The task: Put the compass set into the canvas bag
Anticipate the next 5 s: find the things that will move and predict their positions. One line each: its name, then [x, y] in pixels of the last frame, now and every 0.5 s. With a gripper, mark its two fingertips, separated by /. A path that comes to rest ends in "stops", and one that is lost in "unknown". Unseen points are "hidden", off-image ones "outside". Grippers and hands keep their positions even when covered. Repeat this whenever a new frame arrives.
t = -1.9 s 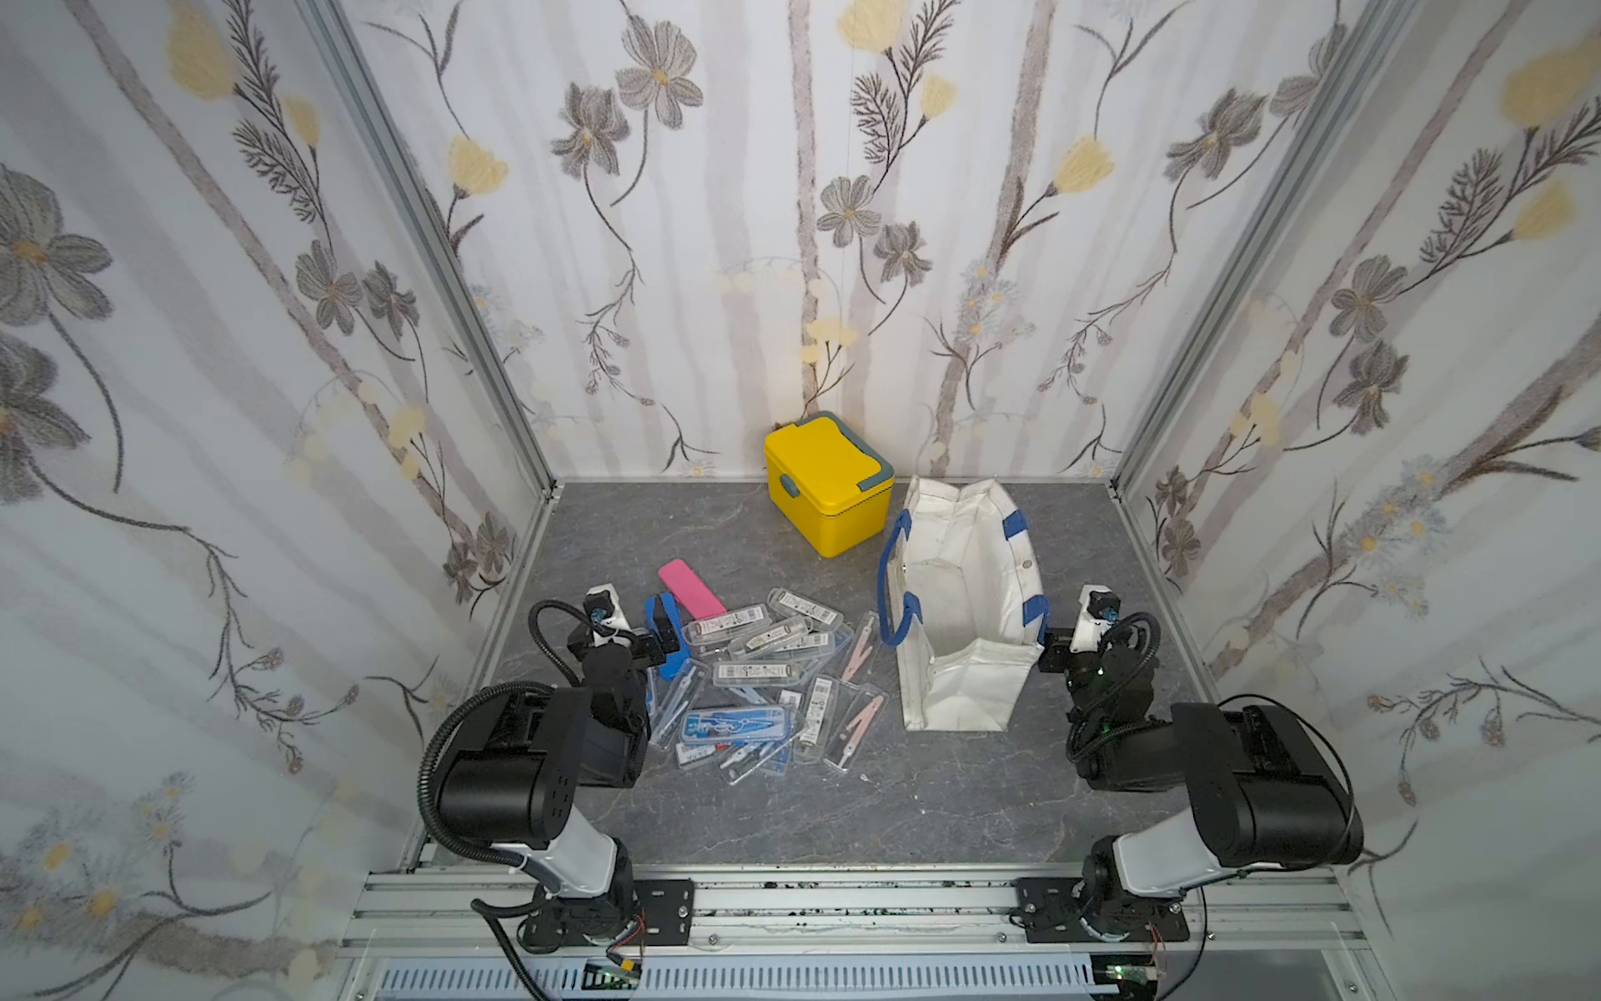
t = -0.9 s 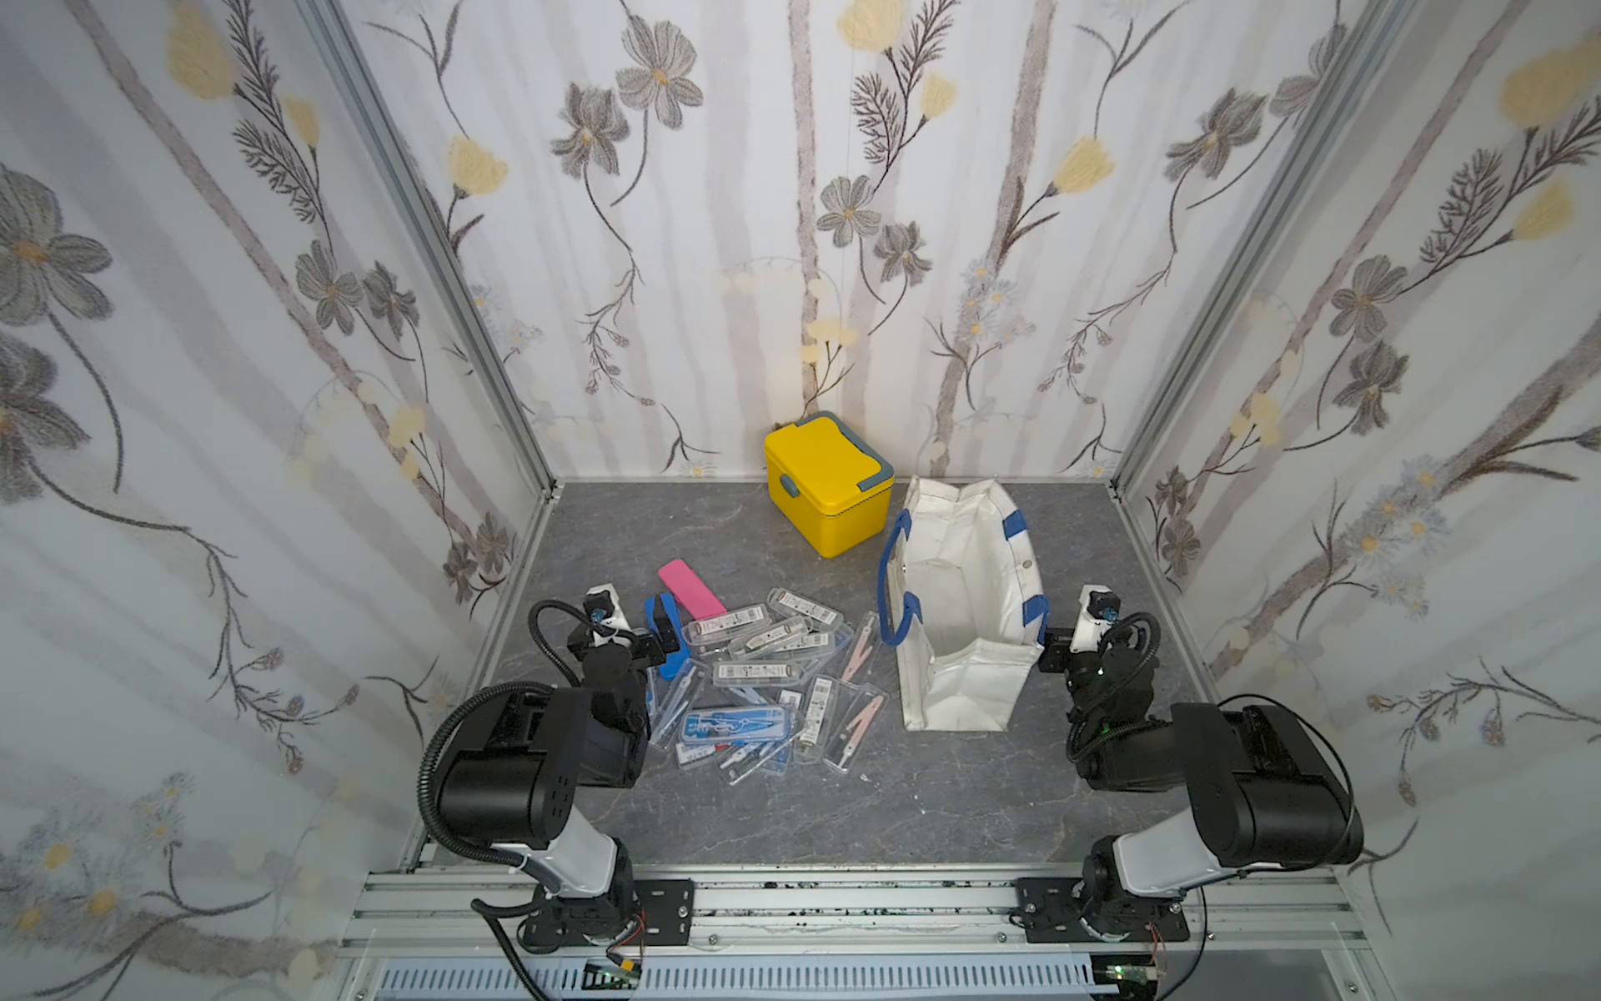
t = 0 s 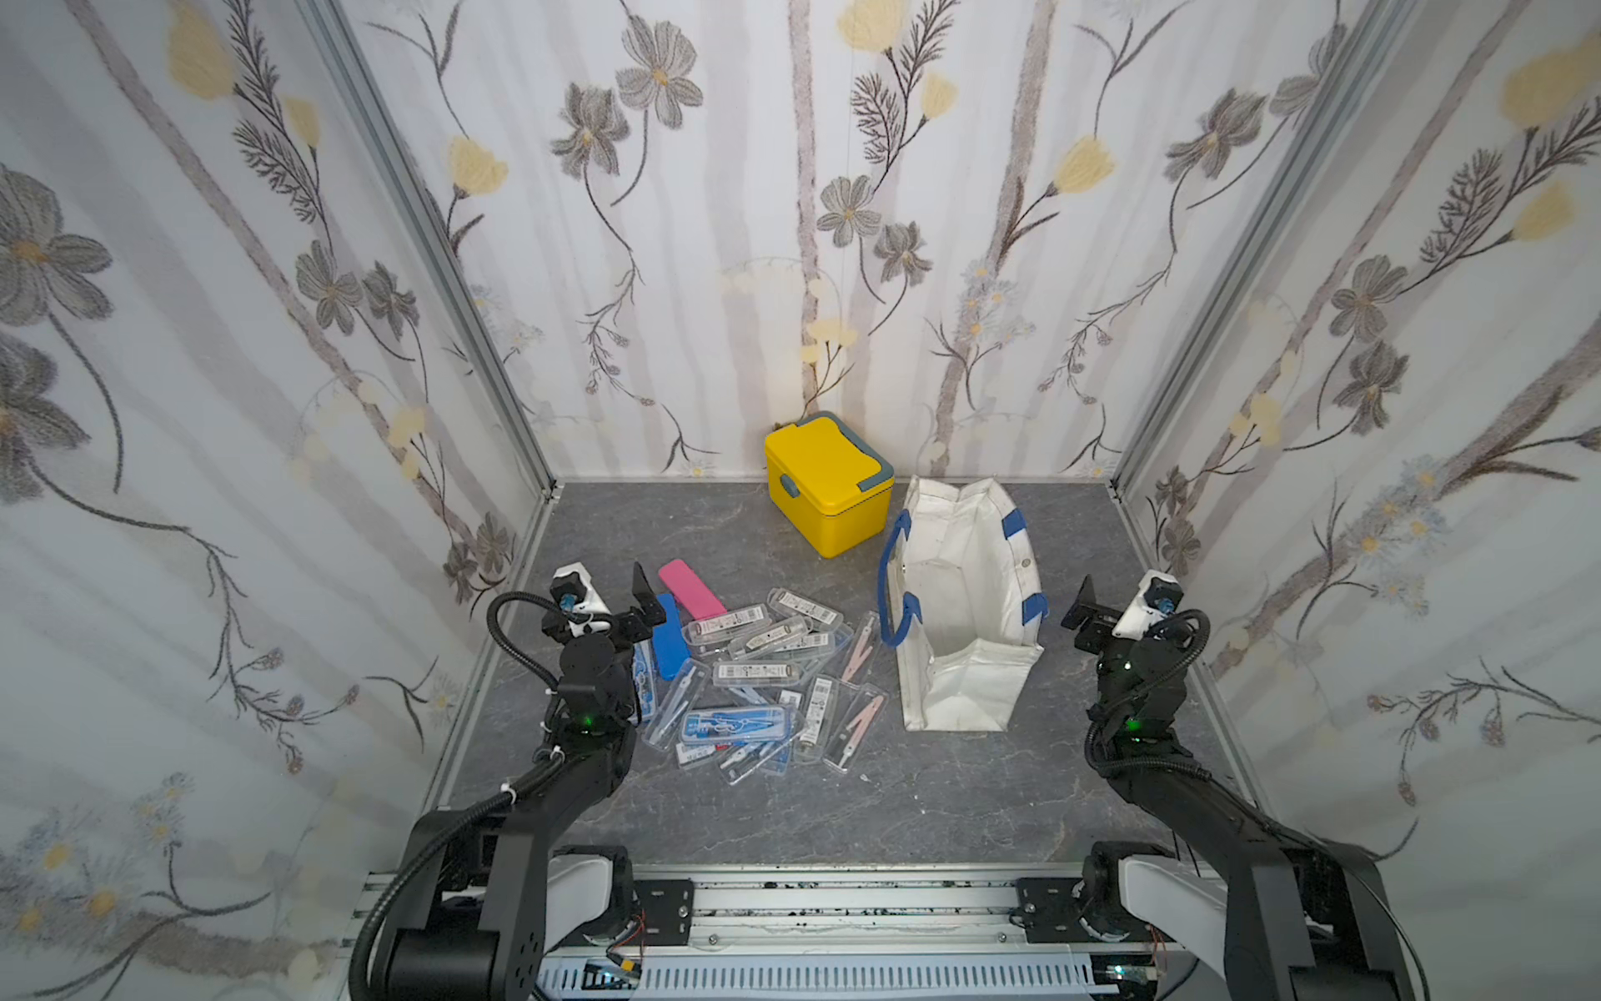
clear case with blue compass set: [733, 723] [733, 723] [733, 723] [733, 723] [733, 723] [733, 723] [733, 716] [730, 701] [753, 593] [859, 561] [946, 542]
robot's left gripper: [569, 587]/[634, 567] [593, 585]/[654, 560] [625, 608]/[678, 580] [621, 634]/[667, 601] [610, 644]/[641, 604] [604, 641]/[633, 601] [604, 644]/[633, 604] [604, 647]/[633, 607] [599, 646]/[630, 607] [600, 633]/[631, 600] [601, 624]/[632, 593]
robot's right gripper: [1087, 577]/[1156, 599] [1057, 511]/[1132, 526] [825, 577]/[882, 528] [727, 722]/[740, 654] [725, 745]/[730, 695] [735, 743]/[740, 702] [736, 728]/[740, 700] [731, 713]/[737, 682] [750, 607]/[766, 582] [867, 510]/[894, 496] [932, 555]/[961, 548]

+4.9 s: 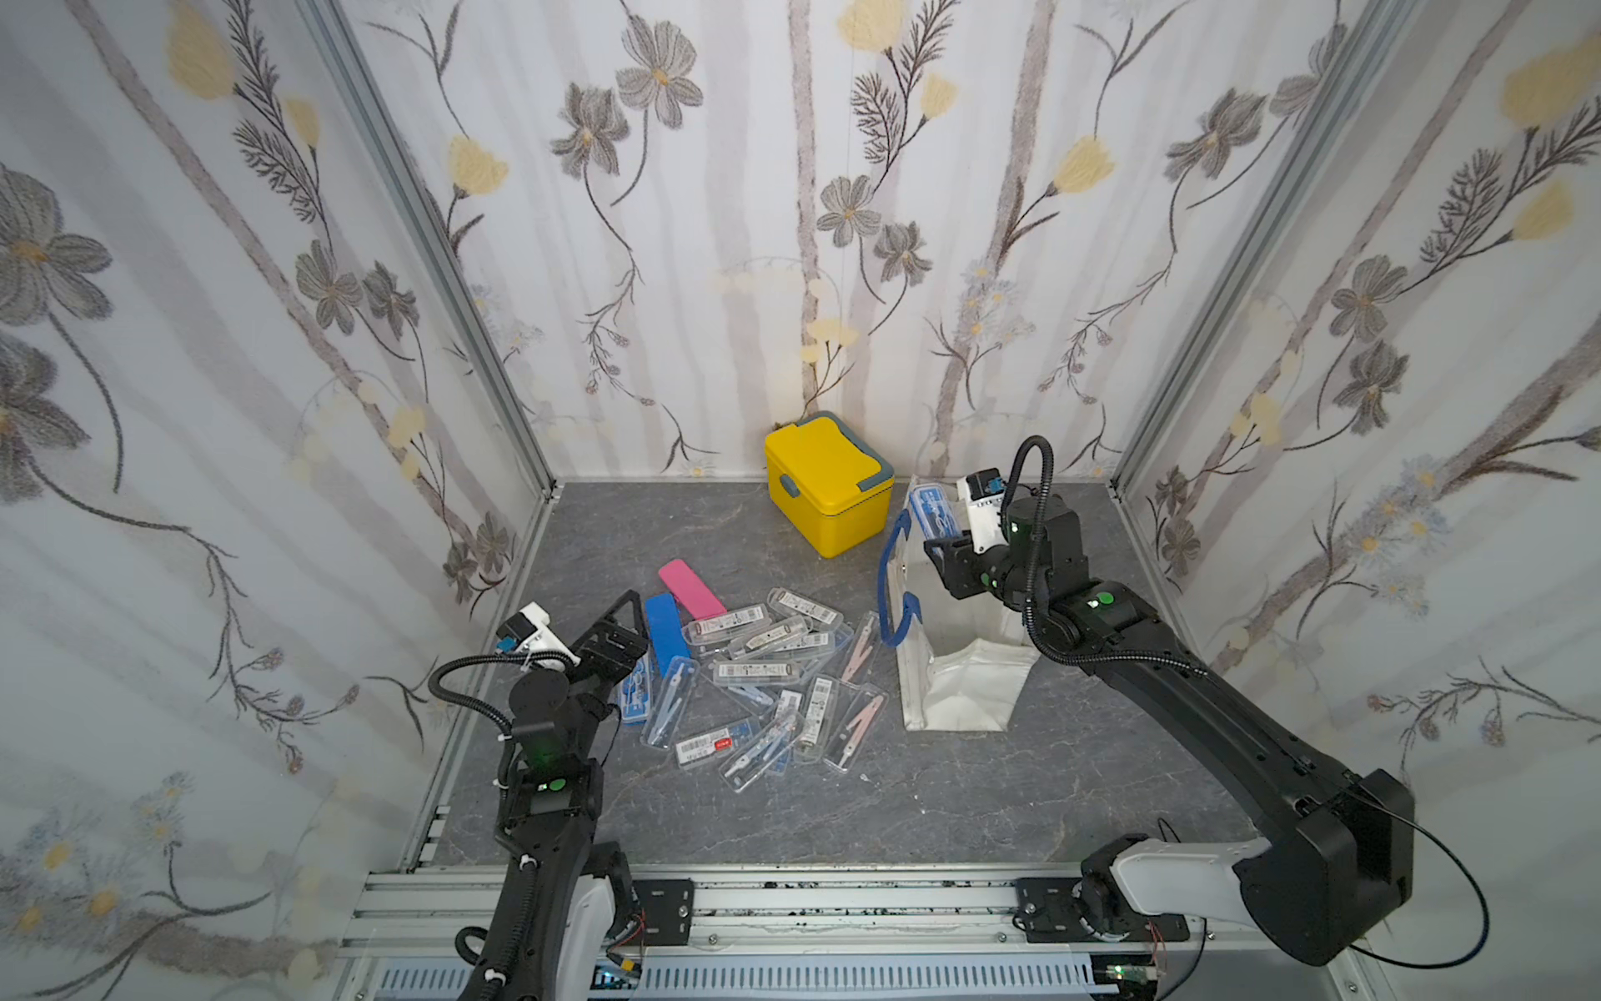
clear case with blue compass set: [943, 536] [954, 564] [949, 575] [943, 574] [937, 569] [935, 571] [934, 574] [933, 576] [933, 576] hidden [933, 576]
white canvas bag with blue handles: [963, 606] [963, 606] [962, 604] [959, 590] [956, 572] stops
robot's left gripper: [600, 625]/[631, 594] [603, 627]/[633, 597] [597, 631]/[629, 601] [597, 633]/[629, 602] [594, 636]/[625, 604] [594, 636]/[627, 604] [601, 631]/[639, 596] [631, 635]/[674, 598] [656, 650]/[705, 616] [655, 669]/[711, 646] [656, 674]/[714, 664]
robot's right gripper: [928, 546]/[957, 538] [935, 563]/[963, 559] [927, 589]/[954, 585] [925, 577]/[952, 574] [926, 570]/[955, 565] [922, 570]/[958, 563] [922, 537]/[961, 530] [934, 524]/[993, 511] [895, 535]/[956, 503] [799, 603]/[845, 558] [783, 651]/[828, 608]

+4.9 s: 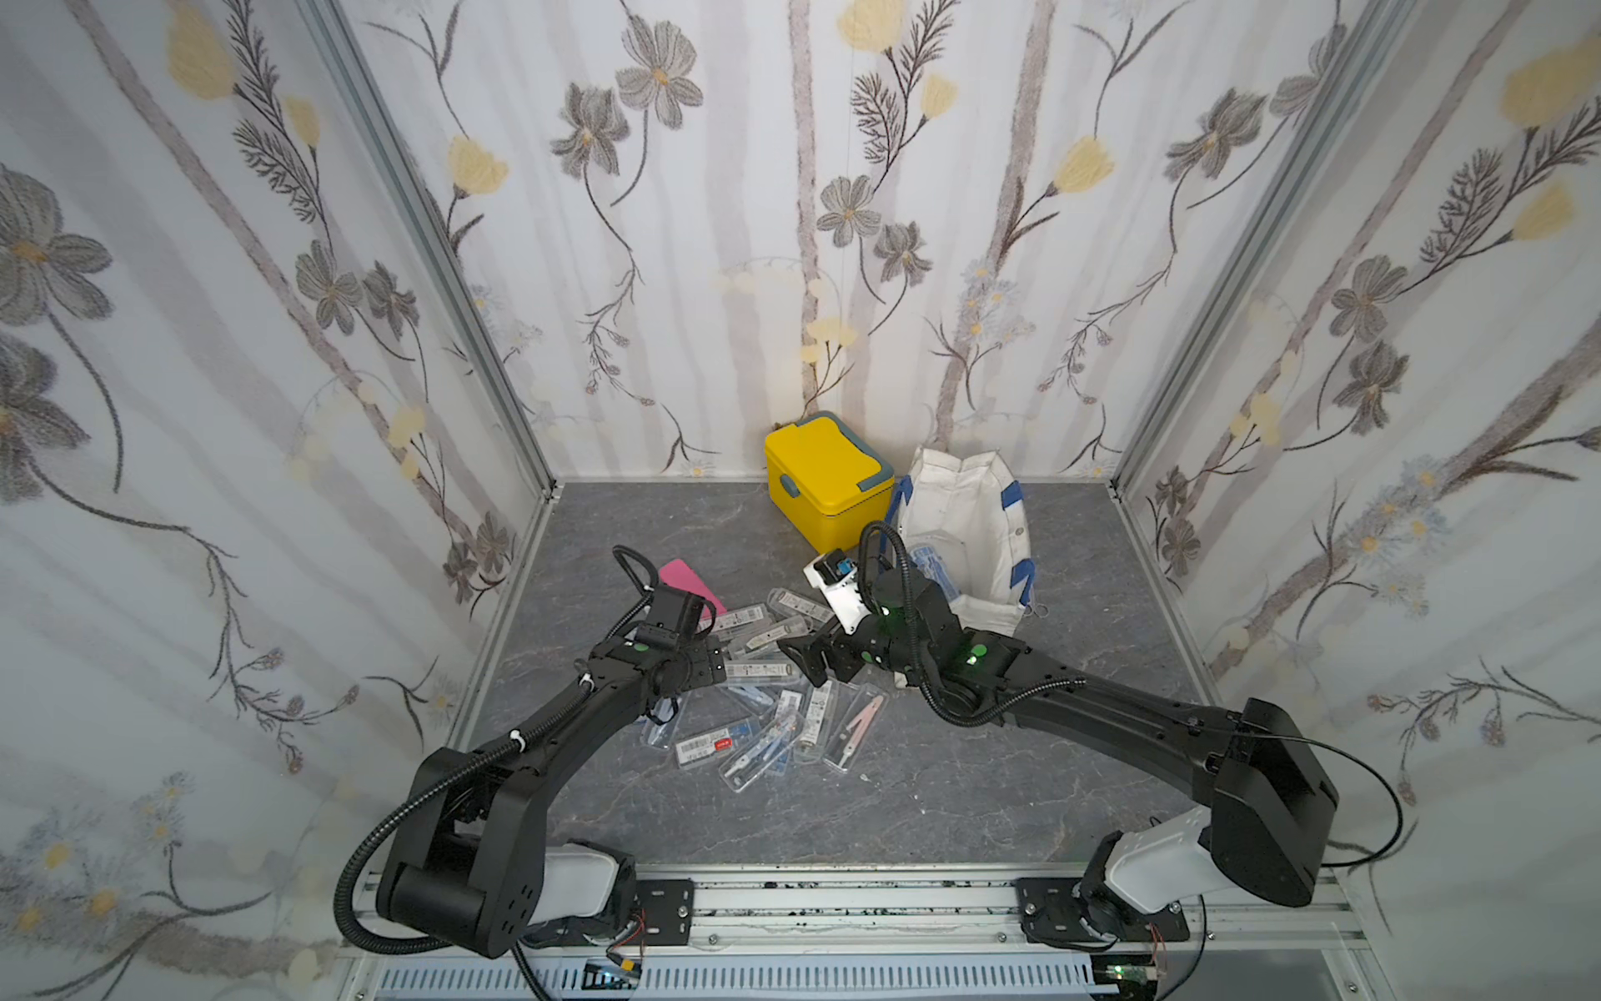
slim transparent compass case: [670, 703] [670, 703] [670, 703] [670, 703] [670, 703] [670, 703] [670, 698] [689, 654] [715, 586] [733, 571] [733, 571]
clear case with white label: [756, 671] [756, 671] [751, 678] [740, 694] [734, 702] stops
robot's left gripper: [657, 676]/[714, 663] [656, 653]/[714, 658] [658, 661]/[716, 682] [657, 673]/[708, 696] [654, 671]/[701, 692] [663, 674]/[699, 688] [672, 671]/[698, 680] [688, 619]/[714, 626] [718, 567]/[744, 566] [732, 552]/[756, 548] [732, 552]/[758, 547]
robot's right gripper: [780, 644]/[826, 601] [777, 663]/[819, 618] [776, 669]/[816, 623] [775, 671]/[815, 625] [774, 670]/[813, 624] [774, 669]/[813, 623] [773, 668]/[813, 621] [769, 657]/[809, 612] [743, 629]/[780, 591] [732, 591]/[752, 576] [737, 588]/[744, 582]

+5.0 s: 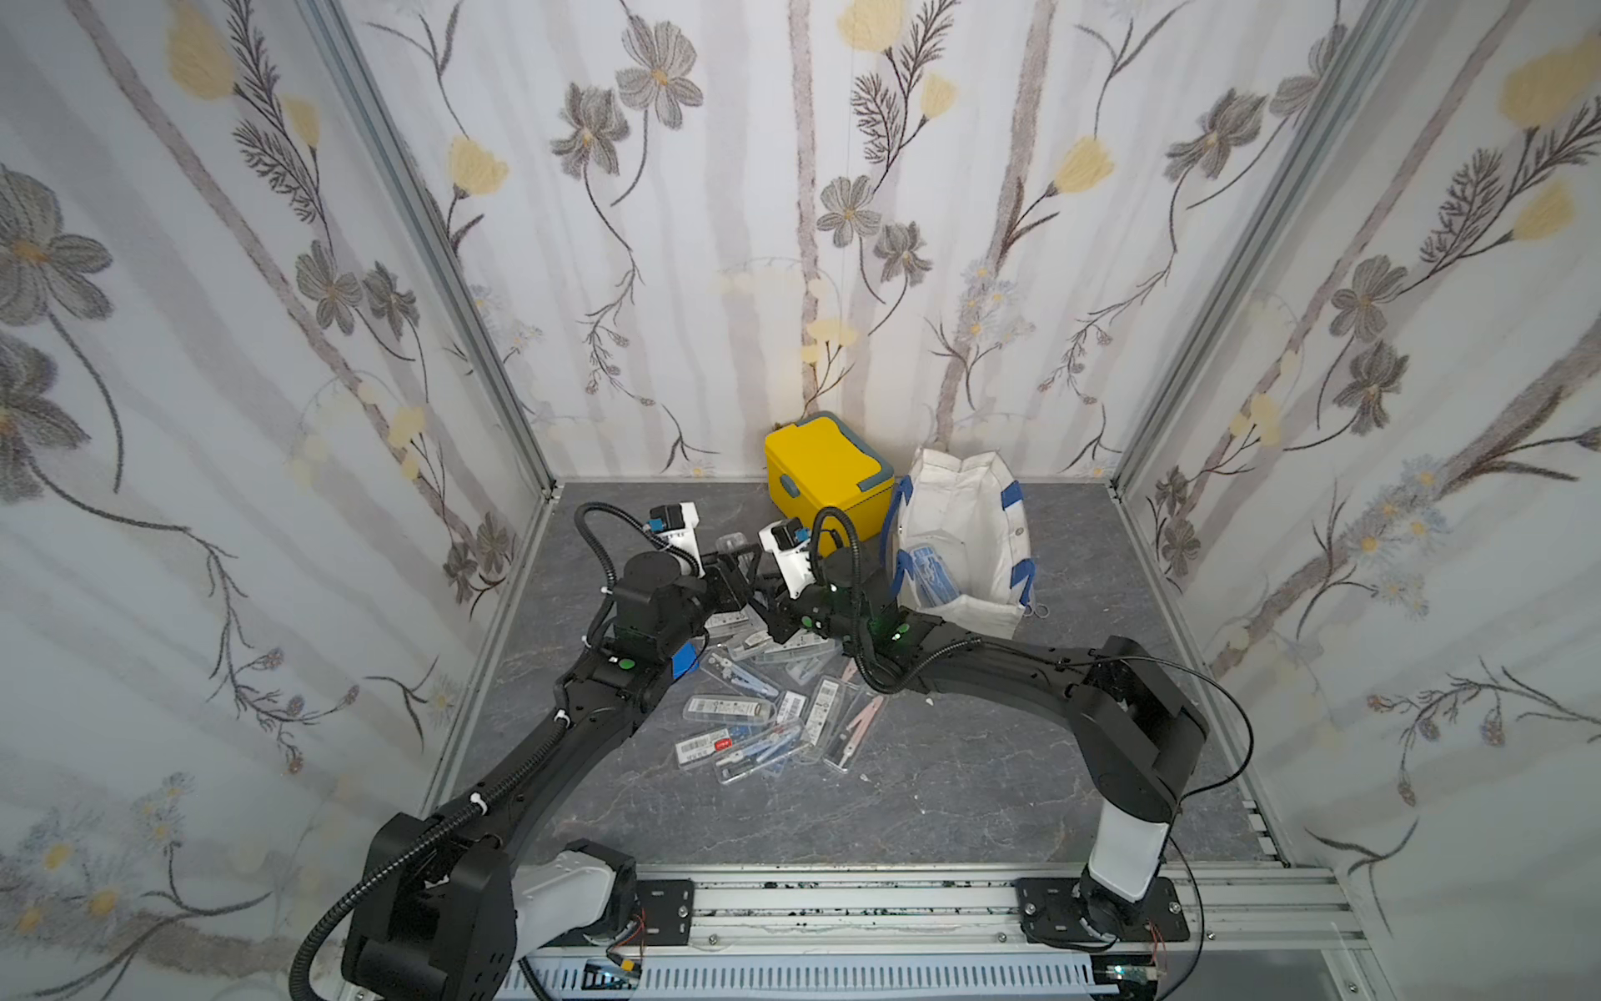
slim transparent compass case: [733, 571] [749, 560] [827, 503] [936, 491] [943, 519] [941, 546] hidden [943, 563] stops
robot's left gripper: [732, 552]/[758, 547] [708, 542]/[759, 532] [657, 552]/[706, 529] [684, 561]/[731, 543] [693, 568]/[739, 551] [686, 580]/[734, 560] [677, 596]/[727, 572] [654, 615]/[707, 586] [622, 627]/[678, 595] [604, 659]/[663, 639] [597, 684]/[654, 664]
robot's right gripper: [737, 588]/[744, 582] [742, 583]/[750, 578] [818, 496]/[828, 492] [924, 495]/[934, 495] [930, 532]/[939, 531] [925, 558]/[935, 557] [928, 565]/[938, 565] [926, 553]/[950, 552] [932, 519]/[969, 516] [954, 503]/[1017, 500] [925, 516]/[980, 503]

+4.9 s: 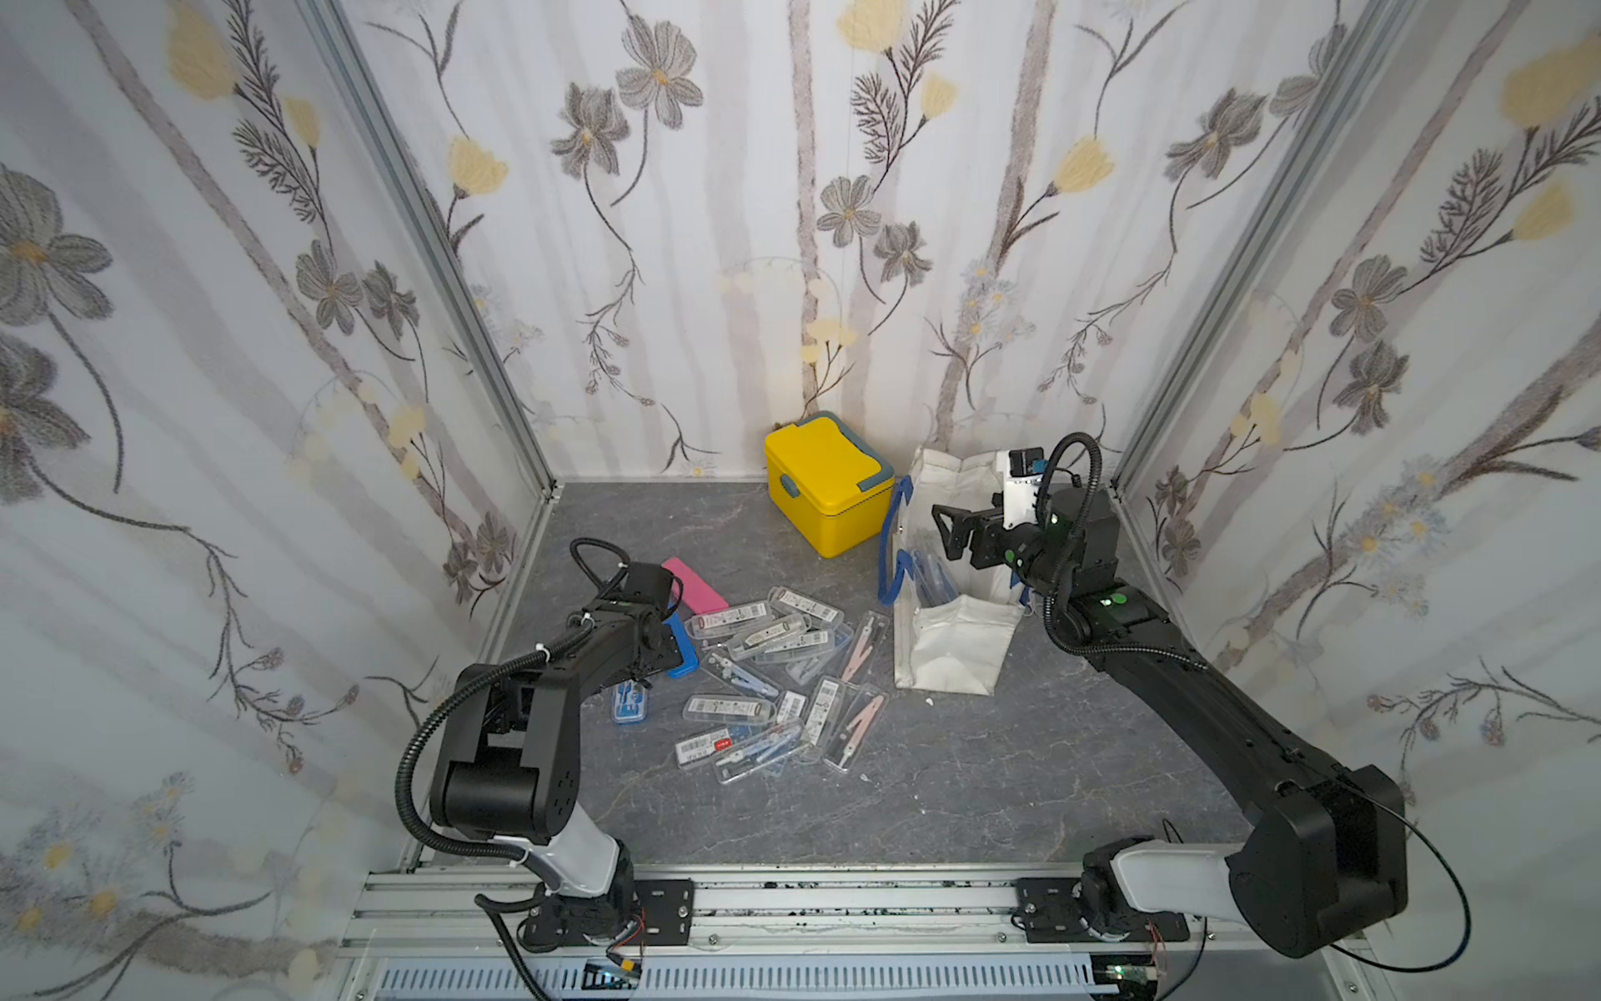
long light blue compass case: [630, 681] [630, 681] [635, 673] [642, 678] [655, 658] [691, 617] [719, 592] [726, 586] [720, 586] [763, 538] [883, 470]
robot's left gripper: [597, 679]/[656, 660] [604, 678]/[652, 658] [618, 659]/[651, 645] [619, 668]/[649, 655] [631, 638]/[659, 626] [669, 587]/[694, 576] [712, 563]/[734, 553] [713, 561]/[736, 551] [703, 564]/[749, 545] [674, 540]/[722, 522] [685, 554]/[731, 536]
robot's right gripper: [933, 510]/[989, 499] [897, 526]/[947, 503] [864, 534]/[911, 507] [829, 550]/[874, 520] [775, 587]/[815, 551] [729, 628]/[759, 594] [716, 618]/[734, 601] [725, 604]/[732, 599] [721, 604]/[727, 600] [760, 555]/[767, 551] [875, 486]/[885, 484]

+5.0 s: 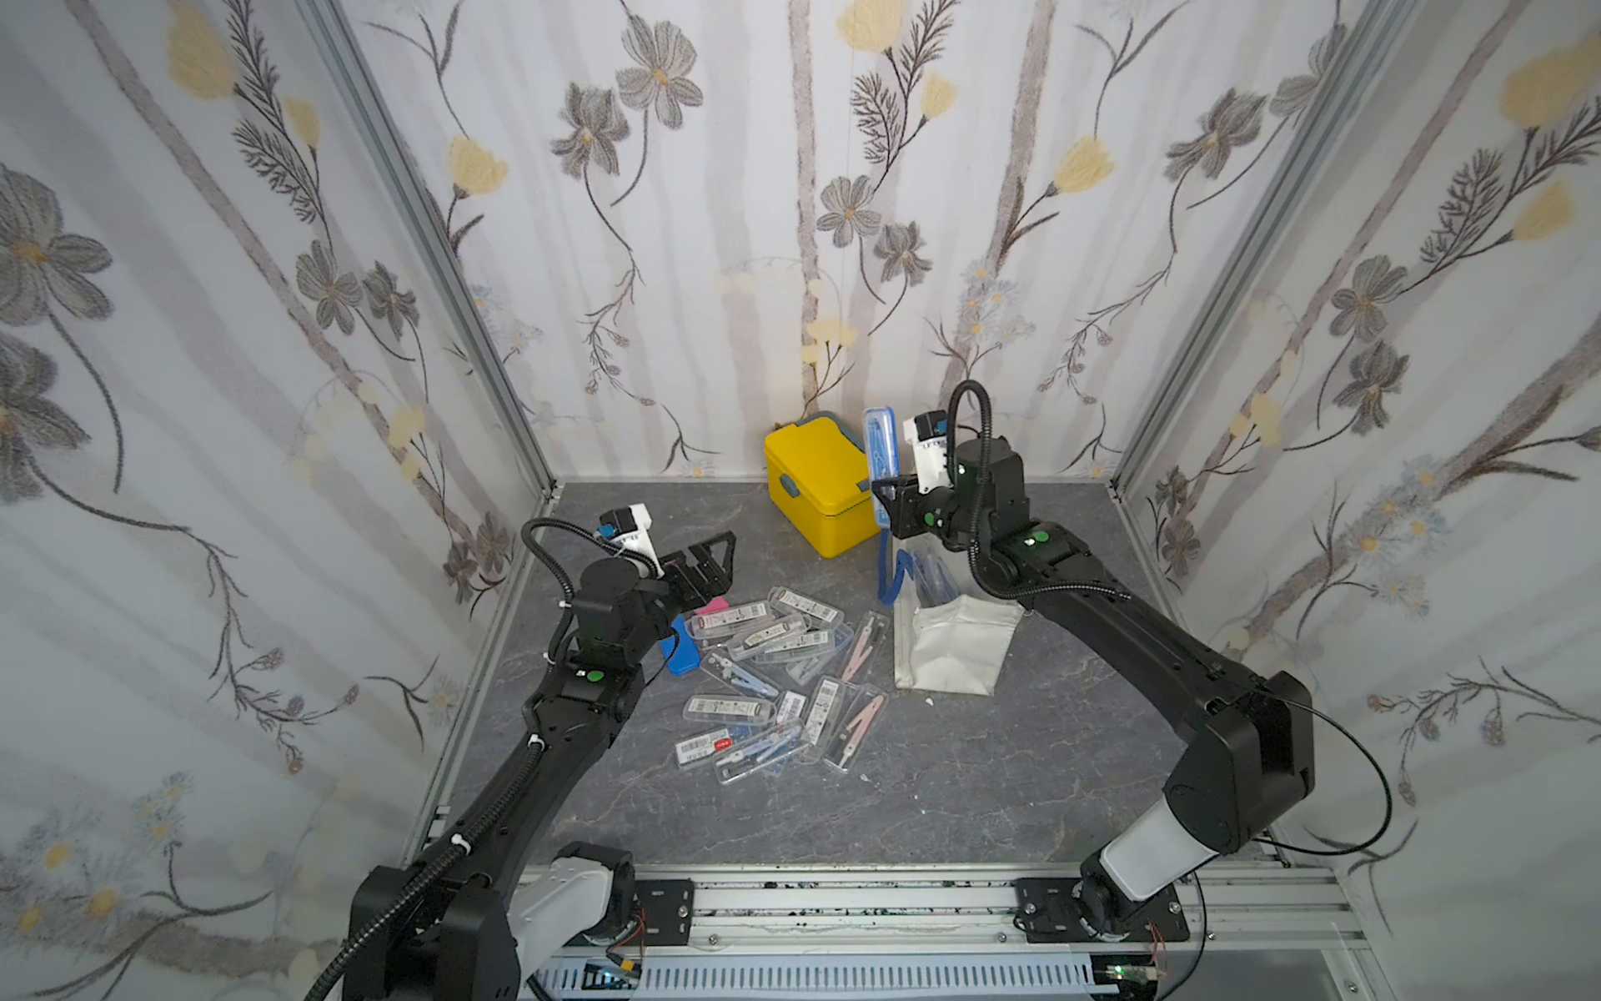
long light blue compass case: [883, 470] [946, 497] [937, 528] [931, 541] [931, 548] [936, 551] [936, 553] [936, 553] hidden [933, 551] [933, 551]
robot's left gripper: [685, 554]/[731, 536] [696, 559]/[741, 542] [697, 565]/[741, 547] [694, 575]/[739, 555] [692, 585]/[738, 564] [691, 592]/[737, 569] [690, 596]/[737, 573] [677, 607]/[725, 579] [651, 639]/[702, 606] stops
robot's right gripper: [876, 486]/[885, 483] [941, 515]/[951, 515] [937, 547]/[946, 545] [927, 557]/[938, 555] [924, 568]/[944, 564] [915, 544]/[950, 538] [917, 510]/[965, 504] [899, 503]/[953, 486] [797, 575]/[840, 536] [769, 612]/[813, 572] [783, 616]/[830, 580]

